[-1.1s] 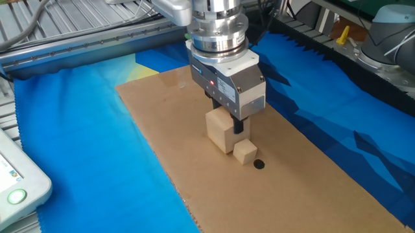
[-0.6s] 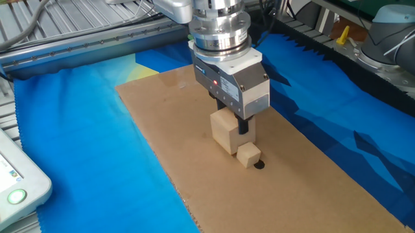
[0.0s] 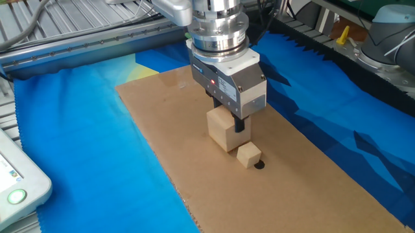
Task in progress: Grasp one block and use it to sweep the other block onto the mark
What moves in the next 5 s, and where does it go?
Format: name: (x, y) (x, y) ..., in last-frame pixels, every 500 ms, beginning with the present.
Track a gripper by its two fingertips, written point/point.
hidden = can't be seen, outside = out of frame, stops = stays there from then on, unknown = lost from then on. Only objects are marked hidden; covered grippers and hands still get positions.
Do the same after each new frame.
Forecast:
large wooden block: (229, 127) (232, 129) (235, 129) (239, 129) (227, 123) (217, 119) (215, 119) (219, 124) (219, 126) (213, 124) (209, 124)
small wooden block: (249, 155) (249, 155) (253, 159) (257, 162) stops
gripper: (232, 119)/(229, 117) (235, 121)/(233, 119) (241, 123)/(239, 122) (244, 123)/(242, 121) (229, 113)/(227, 111) (218, 109)/(216, 107) (217, 111)/(215, 109) (222, 116)/(220, 114) (222, 118)/(220, 116) (215, 115)/(213, 113) (210, 117)/(208, 115)

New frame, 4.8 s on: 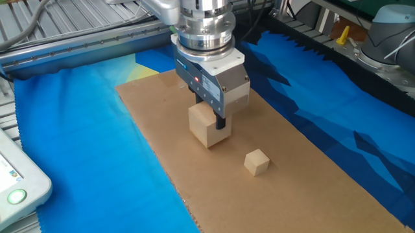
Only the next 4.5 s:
large wooden block: (210, 124) (206, 124) (202, 124) (196, 121) stops
gripper: (213, 115)/(210, 113) (207, 118)/(205, 116) (207, 118)/(205, 116) (204, 120)/(190, 108) (205, 122)/(184, 104) (208, 122)/(187, 104) (213, 121)/(184, 98) (206, 103)/(183, 85) (201, 68)/(192, 60) (197, 68)/(194, 66)

